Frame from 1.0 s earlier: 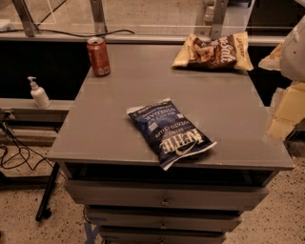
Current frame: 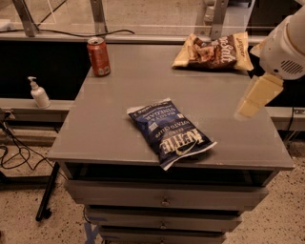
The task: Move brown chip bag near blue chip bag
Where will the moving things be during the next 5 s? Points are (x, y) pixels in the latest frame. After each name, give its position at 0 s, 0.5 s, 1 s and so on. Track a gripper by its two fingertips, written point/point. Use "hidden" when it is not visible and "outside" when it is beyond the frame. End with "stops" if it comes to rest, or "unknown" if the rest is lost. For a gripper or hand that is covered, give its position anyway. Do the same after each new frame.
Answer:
brown chip bag: (213, 54) (213, 54) (213, 54) (213, 54) (213, 54) (213, 54) (212, 54) (210, 54) (209, 54) (208, 55) (200, 59)
robot gripper: (239, 117)/(245, 53) (228, 96)/(241, 43) (220, 83)/(234, 40) (214, 76)/(227, 40) (211, 73)/(224, 41) (208, 70)/(220, 41) (211, 65)/(216, 48) (217, 54)/(219, 47) (217, 50)/(218, 46) (217, 49)/(217, 46) (208, 51)/(208, 48)

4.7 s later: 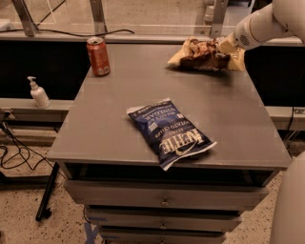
brown chip bag: (208, 55) (196, 60) (183, 65) (169, 72) (152, 84) (145, 91) (139, 95) (136, 98) stops
blue chip bag: (169, 132) (169, 132) (169, 132) (169, 132) (170, 133) (177, 135) (179, 136) stops
robot gripper: (216, 49)/(217, 46) (203, 52)/(203, 48) (190, 55)/(190, 51) (176, 60)/(175, 56) (163, 71)/(162, 67) (155, 79)/(153, 75) (150, 85)/(148, 82) (149, 92)/(144, 80) (171, 95)/(158, 53) (206, 94)/(190, 40) (249, 91)/(241, 67)

